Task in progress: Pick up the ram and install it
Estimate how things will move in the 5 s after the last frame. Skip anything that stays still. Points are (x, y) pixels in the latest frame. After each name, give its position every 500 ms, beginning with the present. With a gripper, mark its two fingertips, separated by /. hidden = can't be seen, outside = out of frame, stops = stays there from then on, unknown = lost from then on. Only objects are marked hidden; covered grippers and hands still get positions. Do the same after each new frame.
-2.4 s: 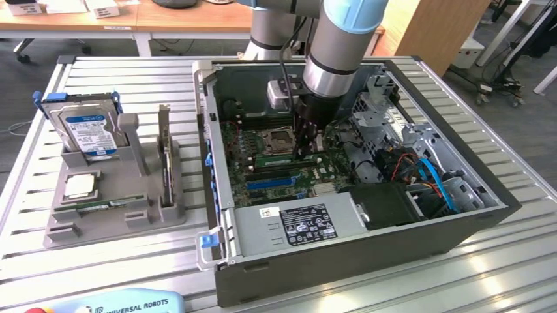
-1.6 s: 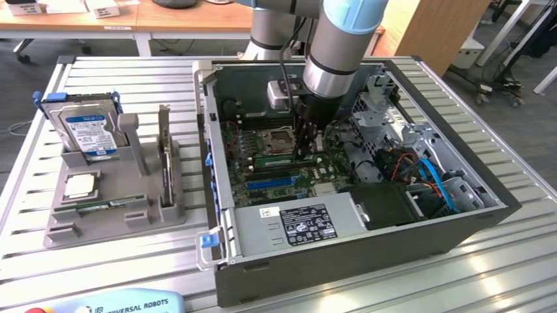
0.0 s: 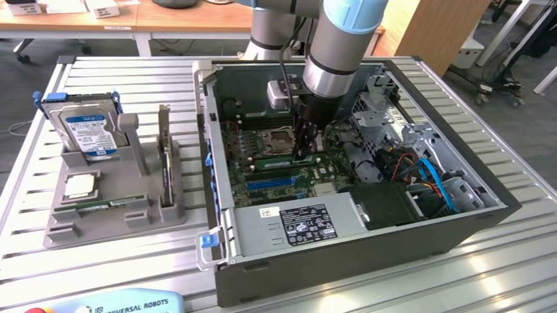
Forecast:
gripper: (297, 156)/(298, 159) (297, 154)/(299, 158) (298, 153)/(299, 156) (299, 149)/(300, 153) (300, 146)/(301, 149) (300, 143)/(302, 147) stops

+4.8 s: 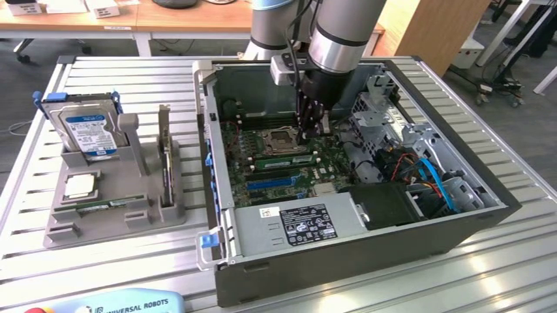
gripper: (302, 142)/(302, 143) (302, 143)/(302, 143) (304, 142)/(304, 142) (312, 142)/(312, 142) (319, 141)/(319, 141) (320, 141)/(320, 141) (320, 143)/(320, 143) (319, 145)/(319, 146) stops

